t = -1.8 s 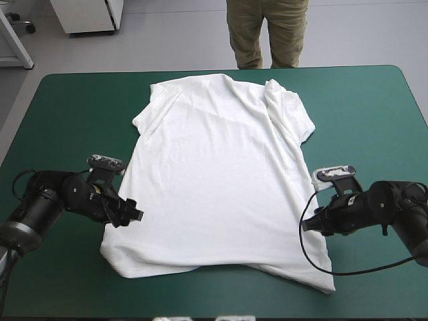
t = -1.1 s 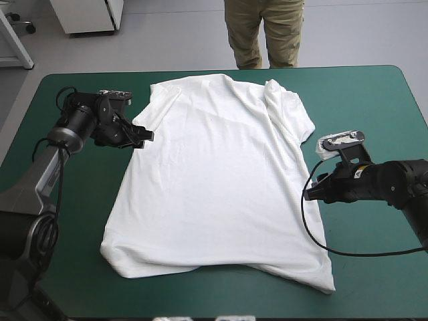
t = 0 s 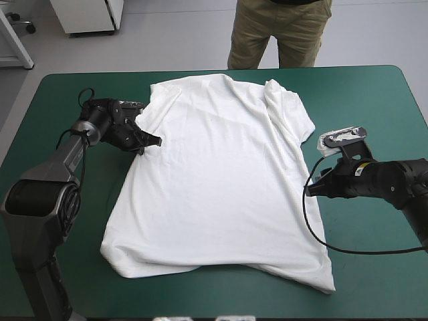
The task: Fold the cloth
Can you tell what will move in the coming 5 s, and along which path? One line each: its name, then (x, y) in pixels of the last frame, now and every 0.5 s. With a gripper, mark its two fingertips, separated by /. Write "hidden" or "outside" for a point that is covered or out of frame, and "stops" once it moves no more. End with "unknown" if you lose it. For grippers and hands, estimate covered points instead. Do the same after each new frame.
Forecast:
white T-shirt: (218, 181) (218, 181) (218, 181) (219, 182) (218, 182) (216, 182) (214, 181) (213, 158) (212, 134) (214, 129) (220, 153)
left gripper: (140, 152)/(142, 154) (140, 152)/(142, 154) (138, 143)/(140, 146) (136, 129)/(137, 132) (120, 117)/(120, 121) (86, 109)/(85, 113) (53, 100)/(52, 105) (77, 102)/(76, 106) (101, 104)/(100, 108) (115, 122)/(114, 125) (116, 163)/(115, 166)
right gripper: (323, 172)/(329, 196) (305, 167)/(308, 177) (299, 157)/(301, 161) (300, 143)/(302, 147) (312, 132)/(313, 137) (337, 123)/(339, 129) (362, 115)/(363, 121) (338, 104)/(339, 110) (313, 93)/(315, 98) (303, 110)/(305, 114) (315, 169)/(316, 172)

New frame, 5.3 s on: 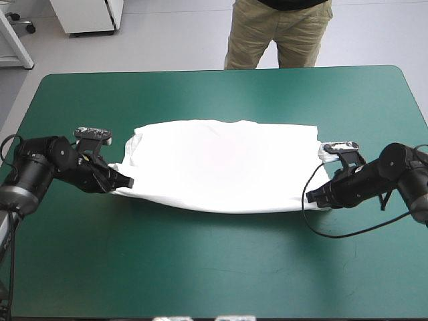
white T-shirt: (223, 167) (223, 172) (223, 178) (223, 183) stops
left gripper: (116, 187)/(115, 190) (117, 181)/(114, 191) (117, 175)/(113, 193) (117, 169)/(112, 194) (117, 168)/(112, 193) (117, 168)/(112, 193) (116, 167)/(112, 193) (116, 167)/(112, 193) (117, 170)/(112, 195) stops
right gripper: (321, 202)/(323, 205) (330, 191)/(333, 201) (340, 180)/(343, 197) (349, 169)/(353, 193) (343, 181)/(347, 198) (338, 193)/(341, 203) (333, 199)/(336, 203) (327, 182)/(329, 186) (308, 185)/(311, 190) (289, 192)/(292, 197) (286, 169)/(293, 189)

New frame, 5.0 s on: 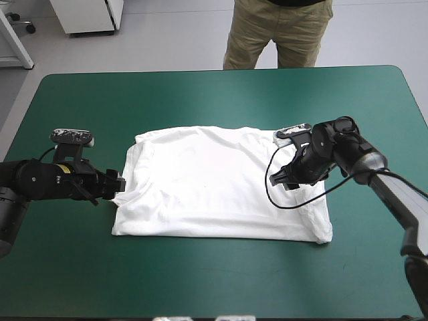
white T-shirt: (222, 183) (222, 183) (222, 183) (222, 183) (222, 183) (222, 183) (223, 184) (225, 185) (227, 186) (231, 180) (235, 172)
left gripper: (115, 172)/(110, 197) (117, 186)/(113, 209) (126, 211)/(123, 231) (126, 216)/(125, 230) (124, 223)/(123, 227) (125, 223)/(124, 227) (123, 220)/(122, 223) (118, 210)/(117, 213) (112, 200)/(111, 204) (127, 176)/(126, 180) (148, 148)/(147, 152)
right gripper: (284, 170)/(290, 189) (312, 171)/(321, 196) (332, 189)/(340, 216) (332, 197)/(340, 225) (326, 215)/(335, 240) (312, 222)/(319, 242) (311, 226)/(318, 241) (315, 227)/(319, 237) (318, 228)/(319, 234) (320, 202)/(321, 206) (322, 166)/(324, 170)

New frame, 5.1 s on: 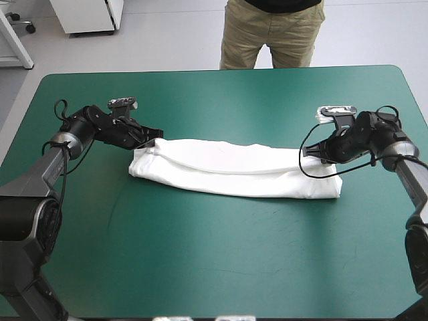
white T-shirt: (235, 170) (235, 170) (235, 170) (235, 170) (235, 170) (235, 170) (235, 170) (235, 169) (221, 165) (199, 162) (188, 162)
left gripper: (152, 142)/(151, 146) (154, 134)/(150, 146) (182, 129)/(176, 147) (218, 158)/(215, 165) (226, 168)/(224, 171) (227, 168)/(225, 171) (227, 168)/(225, 171) (227, 168)/(225, 171) (216, 154)/(214, 158) (149, 119)/(147, 123) (122, 113)/(121, 118)
right gripper: (322, 159)/(324, 162) (323, 149)/(328, 162) (375, 136)/(380, 158) (400, 144)/(404, 168) (370, 152)/(372, 175) (349, 160)/(351, 177) (333, 168)/(334, 179) (320, 174)/(319, 179) (292, 149)/(292, 155) (220, 142)/(221, 147) (175, 146)/(178, 155)

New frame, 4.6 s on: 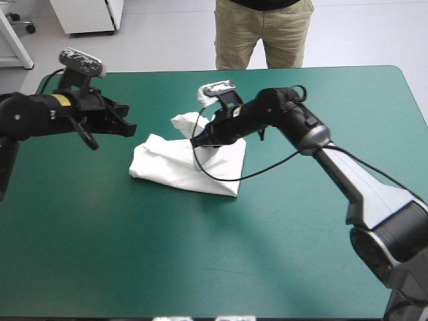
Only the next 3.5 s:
white T-shirt: (193, 161) (186, 162) (181, 162) (181, 162) (181, 162) (187, 162) (266, 157) (346, 167)
left gripper: (127, 108)/(126, 113) (121, 115)/(119, 120) (115, 121)/(113, 127) (114, 121)/(112, 127) stops
right gripper: (199, 142)/(201, 146) (166, 148)/(170, 158) (144, 153)/(149, 167) (169, 155)/(172, 168) (195, 157)/(195, 169) (223, 159)/(221, 168) (302, 155)/(304, 160) (385, 172)/(388, 176)

